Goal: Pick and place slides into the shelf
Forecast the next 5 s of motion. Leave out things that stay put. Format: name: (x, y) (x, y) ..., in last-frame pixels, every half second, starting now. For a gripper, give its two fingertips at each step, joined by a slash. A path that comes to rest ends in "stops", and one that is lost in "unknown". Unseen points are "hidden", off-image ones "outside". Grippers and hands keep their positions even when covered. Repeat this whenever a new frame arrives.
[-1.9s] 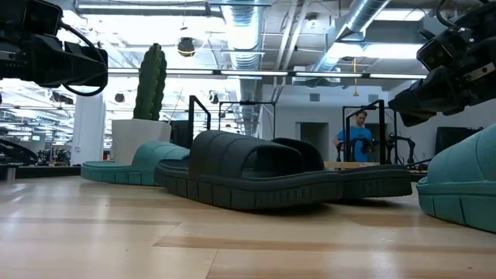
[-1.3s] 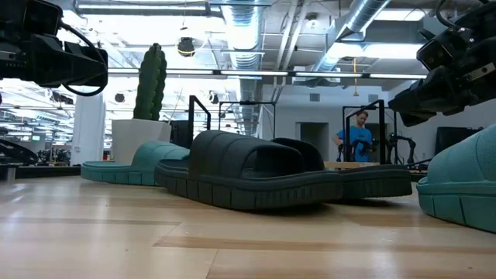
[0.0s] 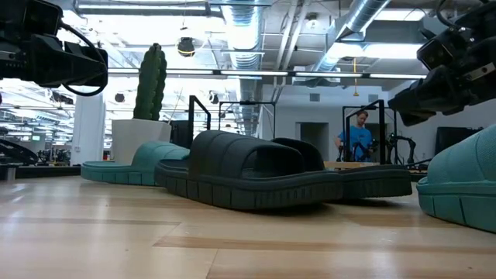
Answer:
black slide sandal: (329, 174) (329, 174) (329, 174) (329, 174) (329, 174) (329, 174) (332, 173) (340, 164) (336, 127) (325, 96) (335, 106)
robot's right gripper: (388, 106)/(388, 106) (382, 83)/(382, 83) (385, 96)/(385, 96) (368, 123)/(368, 123) (333, 135)/(329, 137) (313, 161)/(307, 163) (308, 163)/(307, 165) (315, 166)/(315, 166) (322, 112)/(322, 112) (337, 84)/(337, 84) (341, 98)/(341, 98)

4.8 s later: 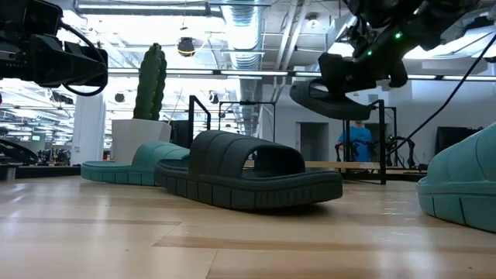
black slide sandal: (330, 100) (343, 115) (335, 86) (325, 63) (322, 79) (328, 90) (330, 94) (340, 107) (343, 112) (341, 117) (358, 146)
robot's right gripper: (340, 92)/(340, 92) (351, 107)/(351, 107) (338, 86)/(338, 86) (329, 50)/(329, 50) (325, 80)/(325, 80) (334, 92)/(334, 92) (337, 94)/(337, 94) (347, 106)/(347, 106) (349, 108)/(350, 108) (347, 109)/(349, 108) (345, 109)/(347, 108)

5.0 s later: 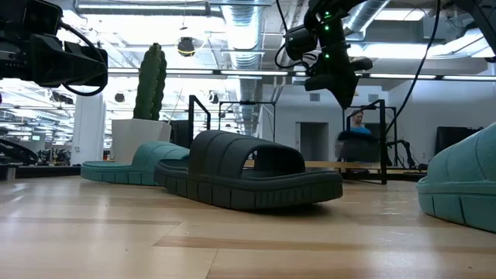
robot's right gripper: (345, 109)/(347, 108) (334, 109)/(336, 108) (327, 85)/(327, 85) (369, 51)/(369, 51) (388, 92)/(388, 92) (347, 70)/(347, 70) (372, 74)/(372, 74) (372, 95)/(372, 95) (361, 55)/(361, 55) (383, 23)/(383, 23) (405, 82)/(405, 82)

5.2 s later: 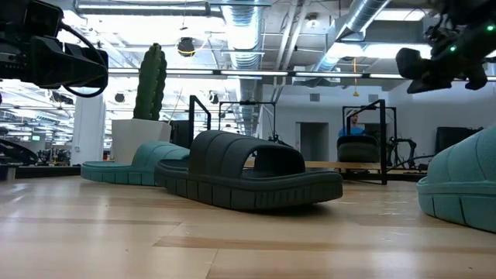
robot's right gripper: (408, 93)/(408, 93) (426, 101)/(426, 101) (447, 113)/(447, 113) (458, 118)/(458, 118) (441, 103)/(441, 103) (428, 93)/(428, 93) (375, 101)/(375, 101) (391, 111)/(391, 111) (400, 115)/(400, 115) (368, 93)/(368, 93) (344, 83)/(344, 83)

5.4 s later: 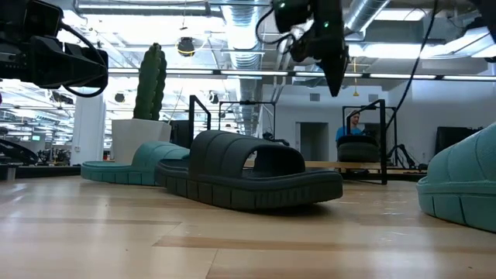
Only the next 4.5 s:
robot's right gripper: (334, 99)/(334, 99) (332, 113)/(332, 112) (334, 105)/(332, 106) (364, 104)/(363, 103) (368, 133)/(365, 126) (361, 138)/(358, 130) (367, 156)/(363, 147) (367, 156)/(364, 149) (363, 156)/(362, 152) (361, 155)/(361, 155)

